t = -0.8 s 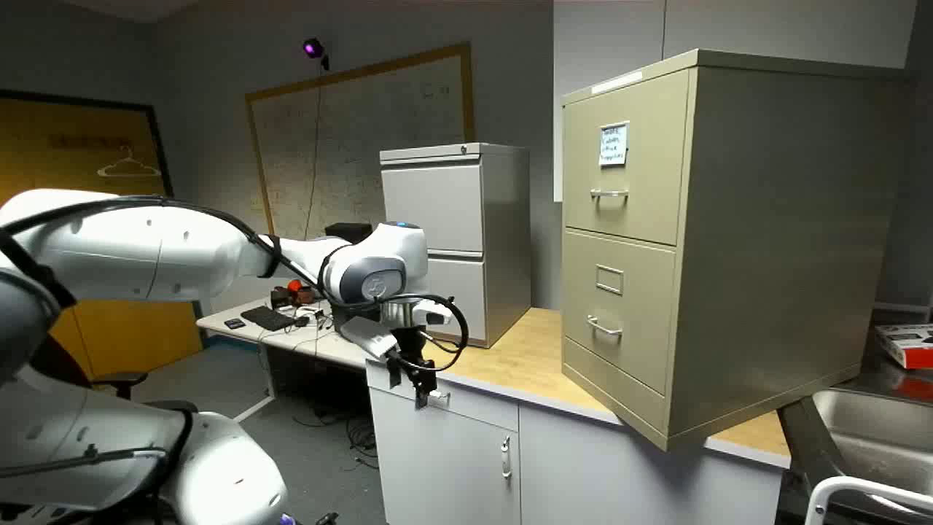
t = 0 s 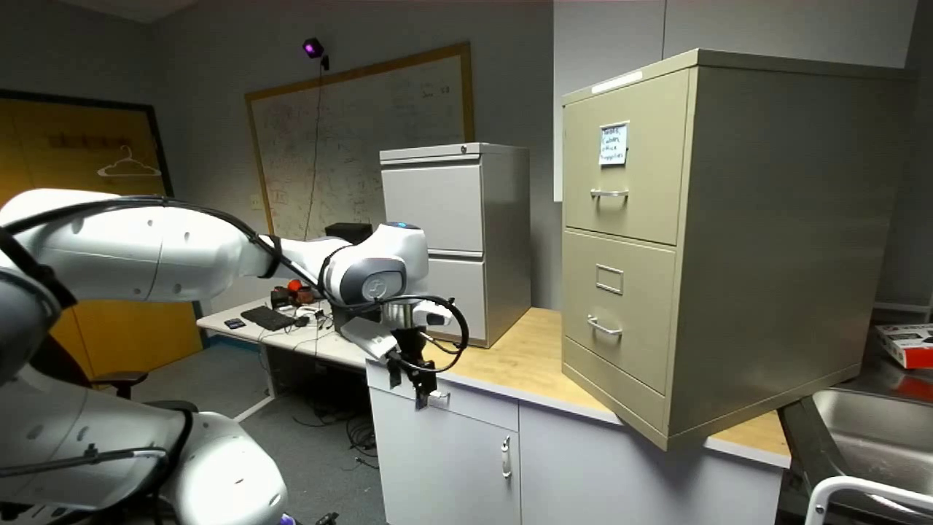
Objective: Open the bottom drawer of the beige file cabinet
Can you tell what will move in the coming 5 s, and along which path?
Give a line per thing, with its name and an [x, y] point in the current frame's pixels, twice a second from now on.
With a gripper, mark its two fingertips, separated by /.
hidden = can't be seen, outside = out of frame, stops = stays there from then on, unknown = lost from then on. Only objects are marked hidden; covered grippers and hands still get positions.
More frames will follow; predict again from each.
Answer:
gripper: [422, 406]/[397, 386] [447, 386]/[423, 365] [494, 332]/[473, 308] [544, 305]/[526, 279] [584, 309]/[568, 280] [603, 329]/[589, 299] [614, 353]/[601, 321] [611, 349]/[604, 330] [607, 342]/[603, 333] [606, 344]/[602, 338] [584, 348]/[582, 345]

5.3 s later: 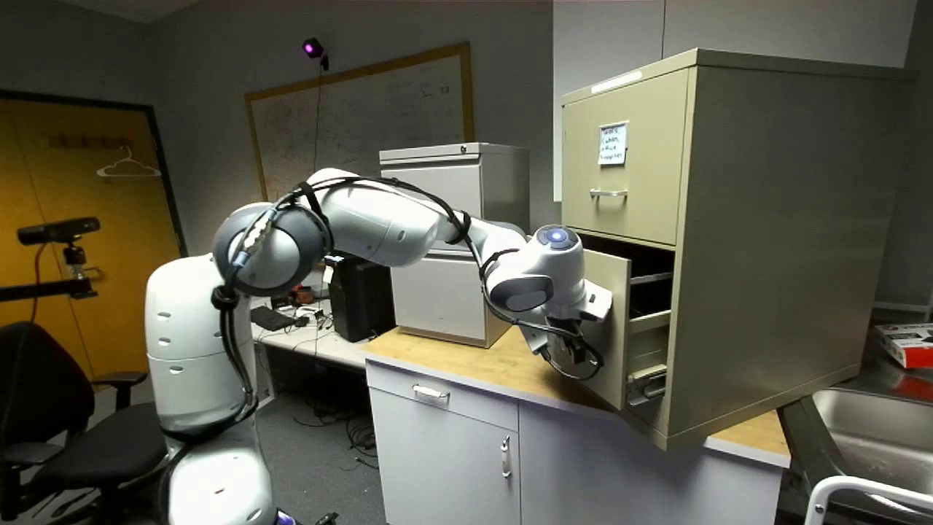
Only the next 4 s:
beige file cabinet drawer: [599, 315] [587, 323] [574, 330] [567, 332] [560, 335] stops
gripper: [568, 351]/[567, 349] [539, 358]/[539, 357] [508, 366]/[508, 365] [489, 371]/[489, 370] [487, 375]/[485, 369] [481, 396]/[473, 367] [484, 397]/[475, 356] [485, 335]/[473, 295] [456, 377]/[447, 336]

